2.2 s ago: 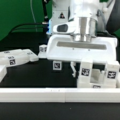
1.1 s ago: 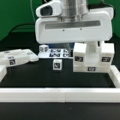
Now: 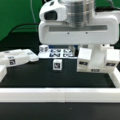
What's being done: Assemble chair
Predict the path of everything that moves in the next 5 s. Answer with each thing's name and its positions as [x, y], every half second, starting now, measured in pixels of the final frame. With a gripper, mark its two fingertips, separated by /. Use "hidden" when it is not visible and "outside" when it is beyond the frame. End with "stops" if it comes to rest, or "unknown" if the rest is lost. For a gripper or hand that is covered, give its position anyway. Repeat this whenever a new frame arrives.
white chair seat with two legs: [97, 57] [93, 53] [93, 55] [92, 56] [92, 62] [92, 64] [88, 65] [89, 65] [90, 66] [91, 68] [93, 69]
gripper: [78, 56]/[79, 56] [74, 51]/[75, 51] [74, 52]/[75, 52] [73, 55]/[74, 55] [74, 58]/[75, 58] [74, 60]/[75, 60] [72, 56]/[73, 57] [72, 57]/[73, 57] [74, 59]/[75, 59] [73, 62]/[74, 62] [76, 66]/[77, 66]

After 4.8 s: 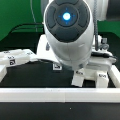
white chair seat with two legs: [91, 69] [94, 69] stops
gripper: [75, 65]/[76, 65] [80, 64]/[81, 65] [72, 64]/[88, 66] [66, 60]/[88, 63] [59, 58]/[82, 59] [59, 57]/[81, 59] [40, 51]/[61, 52] [33, 49]/[53, 51] [14, 46]/[30, 50] [12, 47]/[29, 50] [3, 48]/[16, 52]

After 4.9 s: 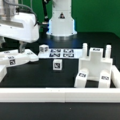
white chair backrest: [13, 57] [13, 57] [13, 57] [13, 57] [13, 57] [15, 55] [22, 48] [29, 42] [40, 37] [59, 28] [68, 26]
gripper: [5, 47]/[19, 51] [2, 49]/[15, 53] outside/[7, 57] outside/[9, 64] [4, 61]/[9, 64] [6, 61]/[11, 63] [13, 50]/[18, 51] [29, 41]/[37, 42] [33, 40]/[41, 42] [67, 27]/[78, 27] [70, 28]/[81, 29]

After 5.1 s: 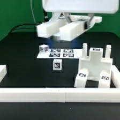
white chair seat with two legs: [95, 69] [95, 69] [95, 69] [95, 69] [95, 69] [94, 68] [93, 68] [91, 69] stops
white chair backrest: [69, 26] [86, 28] [92, 29] [95, 33] [97, 38] [96, 41] [95, 46] [93, 51] [93, 53] stops
gripper: [76, 28]/[87, 28] [93, 30]/[104, 30] [96, 30]/[107, 30] [102, 35]/[112, 35] [103, 40]/[114, 41] [104, 42]/[115, 42] [102, 48]/[112, 49] [98, 49]/[116, 50] [96, 47]/[117, 48] [79, 27]/[102, 28] [66, 30]/[88, 30]

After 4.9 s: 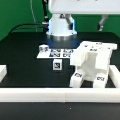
gripper: [72, 29]/[94, 30] [52, 31]/[74, 31] [47, 34]/[68, 34] [44, 39]/[64, 40] [39, 45]/[56, 46] [38, 46]/[55, 47] [42, 54]/[55, 58] [42, 56]/[54, 61] [49, 58]/[58, 65] [50, 60]/[57, 68] [53, 62]/[57, 71]

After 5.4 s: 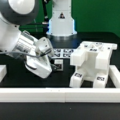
white cube nut with tags: [59, 65] [49, 57] [41, 52] [34, 53] [32, 54] [32, 57] [31, 59] [27, 58] [26, 57] [28, 60] [29, 62]
gripper: [54, 64]/[55, 68] [40, 58]/[42, 60] [35, 51]/[39, 53] [30, 54]/[34, 54] [25, 54]/[31, 54] [25, 59]/[32, 59] [25, 58]/[32, 58] [21, 56]/[29, 56] [20, 55]/[28, 56] [20, 59]/[27, 60] [24, 59]/[32, 60]

